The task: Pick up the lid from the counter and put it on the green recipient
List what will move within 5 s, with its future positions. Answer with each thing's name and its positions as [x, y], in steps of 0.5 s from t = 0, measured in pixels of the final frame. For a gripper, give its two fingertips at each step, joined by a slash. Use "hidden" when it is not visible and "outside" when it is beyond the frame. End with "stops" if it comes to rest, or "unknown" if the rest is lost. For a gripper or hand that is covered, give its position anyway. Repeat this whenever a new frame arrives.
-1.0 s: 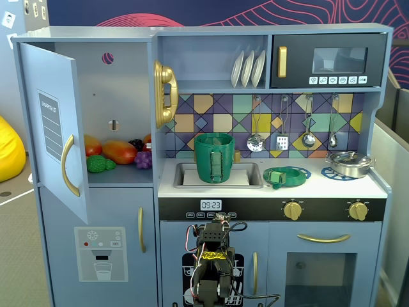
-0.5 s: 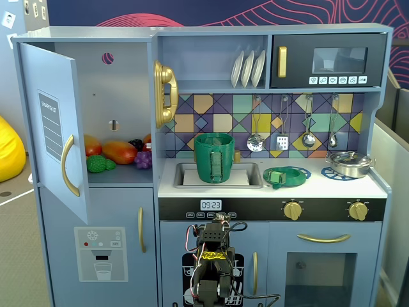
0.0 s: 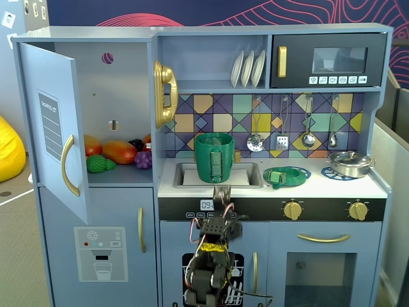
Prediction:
green round lid: [284, 177] [284, 177] [284, 177] [284, 177] [284, 177] [284, 177] [279, 176] [278, 156] [252, 128] [234, 126] [220, 131]
black robot gripper: [220, 219]/[225, 219] [242, 187]/[259, 187] [259, 175]/[280, 178] [265, 175]/[284, 178] [270, 176]/[285, 178] [274, 177]/[286, 178] [270, 175]/[281, 177] [269, 157]/[280, 159] [245, 131]/[257, 133] [228, 128]/[240, 130] [215, 132]/[226, 133]

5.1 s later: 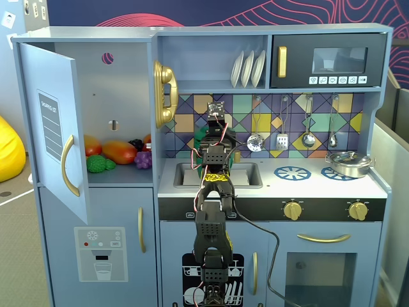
black robot gripper: [212, 133]/[223, 134] [209, 132]/[220, 132] [208, 132]/[219, 133] [212, 138]/[223, 138] [211, 139]/[222, 140] [201, 137]/[221, 137] [191, 134]/[219, 134] [195, 156]/[219, 156] [208, 196]/[220, 196] [216, 221]/[221, 221] [216, 226]/[220, 226]

